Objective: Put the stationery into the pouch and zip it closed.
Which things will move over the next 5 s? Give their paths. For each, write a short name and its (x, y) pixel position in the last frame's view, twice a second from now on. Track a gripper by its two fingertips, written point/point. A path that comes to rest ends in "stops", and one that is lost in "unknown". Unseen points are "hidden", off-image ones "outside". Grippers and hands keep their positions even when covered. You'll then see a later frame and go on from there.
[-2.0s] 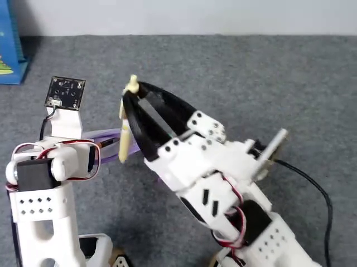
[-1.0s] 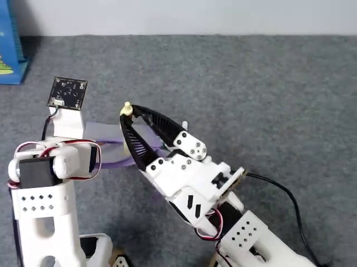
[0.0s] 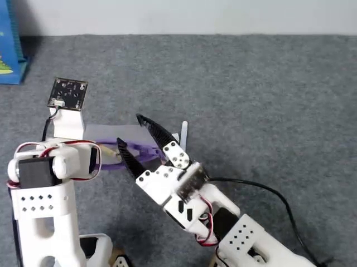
purple mesh zipper pouch: (120, 146) (120, 146) (120, 144) (114, 143) (105, 148) (103, 150) stops
yellow click pen: (110, 152) (113, 148) (111, 147) (108, 145) (96, 150) stops
cream pen with white cap: (182, 154) (182, 154) (182, 154) (182, 154) (182, 154) (183, 154) (187, 155) (189, 175) (162, 175) (123, 148) (112, 131)
orange and black pen: (99, 145) (99, 145) (96, 142) (96, 137) (87, 144) (85, 146) stops
left gripper: (84, 152)/(84, 147) (84, 152)/(84, 147) (82, 149)/(82, 144) (76, 145)/(76, 141) (67, 150)/(67, 146) (65, 152)/(65, 148) stops
right gripper: (118, 139)/(137, 115) (157, 131)/(173, 120) (168, 152)/(174, 147) (180, 151)/(183, 147) (182, 147)/(191, 142) (180, 139)/(193, 137) (186, 136)/(193, 135) (180, 146)/(187, 144) (149, 147)/(160, 141) (113, 125)/(126, 117) (99, 115)/(112, 105)

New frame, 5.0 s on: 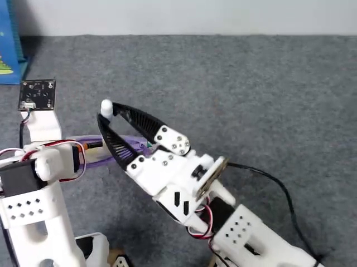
cream pen with white cap: (112, 131) (112, 138) (109, 142) (105, 147) (100, 151) stops
mint green eraser: hidden hidden hidden hidden (163, 155) (163, 155) (161, 153) hidden hidden (194, 170) (191, 149)
right gripper: (99, 115)/(112, 105) (103, 127)/(117, 115) (125, 137)/(137, 126) (150, 147)/(161, 137) (176, 157)/(186, 148) (162, 161)/(170, 147) (158, 157)/(165, 149) (167, 160)/(174, 152) (176, 163)/(183, 156) (182, 165)/(189, 158) (182, 147)/(190, 140)

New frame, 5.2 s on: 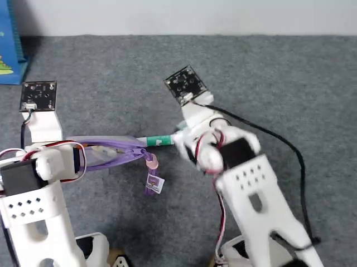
mint green eraser: (189, 135) (157, 114) (125, 126) (110, 136) (110, 142) (105, 150) (98, 154) stops
right gripper: (181, 135)/(191, 127) (141, 107)/(158, 101) (110, 121)/(125, 112) (97, 134)/(111, 123) (90, 137)/(108, 119) (96, 138)/(115, 117) (134, 124)/(145, 114) (163, 126)/(170, 122) (170, 144)/(178, 135) (156, 149)/(167, 134) (150, 147)/(162, 134)

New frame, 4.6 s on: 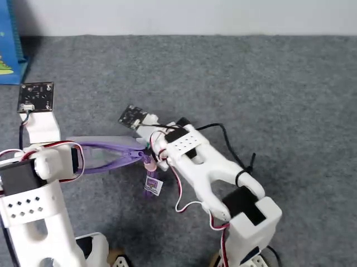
green and white glue stick: (157, 142) hidden hidden (163, 154) (173, 150) (169, 148) (136, 153) (107, 146) (106, 132) (104, 133) (100, 137)
right gripper: (153, 150)/(165, 133) (150, 146)/(161, 134) (150, 145)/(158, 137) (156, 156)/(164, 148) (165, 153)/(176, 144) (160, 153)/(174, 141) (124, 158)/(140, 141) (95, 150)/(112, 135) (94, 134)/(113, 124) (92, 136)/(111, 124) (89, 141)/(106, 124)

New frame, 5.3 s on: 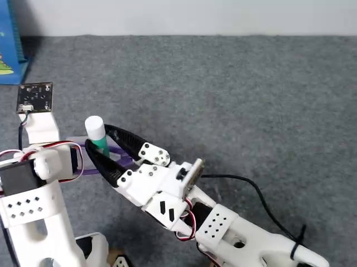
green and white glue stick: (98, 137) (99, 140) (93, 133) (95, 152) (96, 151) stops
right gripper: (86, 140)/(104, 125) (89, 144)/(105, 129) (83, 135)/(97, 121) (88, 130)/(114, 102) (115, 116)/(127, 103) (152, 142)/(168, 135) (151, 161)/(174, 149) (143, 160)/(159, 151) (150, 164)/(158, 159) (157, 173)/(165, 165) (143, 176)/(162, 157)

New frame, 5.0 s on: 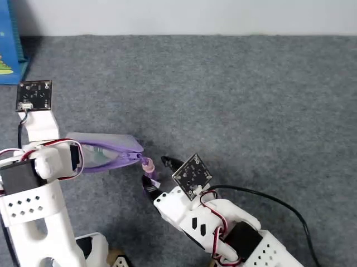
purple mesh zipper pouch: (103, 152) (103, 152) (102, 152) (102, 152) (102, 152) (102, 152) (102, 152) (102, 152) (102, 152) (105, 147) (120, 131)
green and white glue stick: (97, 150) (97, 151) (97, 151) (97, 151) (97, 151) (97, 151) (96, 151) (96, 151) (96, 151) (100, 146) (118, 128)
left gripper: (65, 153)/(65, 149) (65, 155)/(65, 150) (65, 155)/(65, 150) (65, 155)/(65, 150) (64, 154)/(64, 149) (64, 153)/(64, 148) (64, 152)/(64, 148) (64, 152)/(64, 148) (64, 152)/(64, 148) (72, 144)/(73, 140) (104, 114)/(107, 110)
right gripper: (143, 176)/(162, 157) (139, 177)/(156, 159) (135, 171)/(149, 157) (132, 165)/(142, 156) (135, 169)/(145, 159) (139, 173)/(149, 162) (140, 175)/(150, 164) (137, 173)/(147, 164) (134, 171)/(144, 164) (132, 176)/(141, 169) (128, 189)/(136, 182)

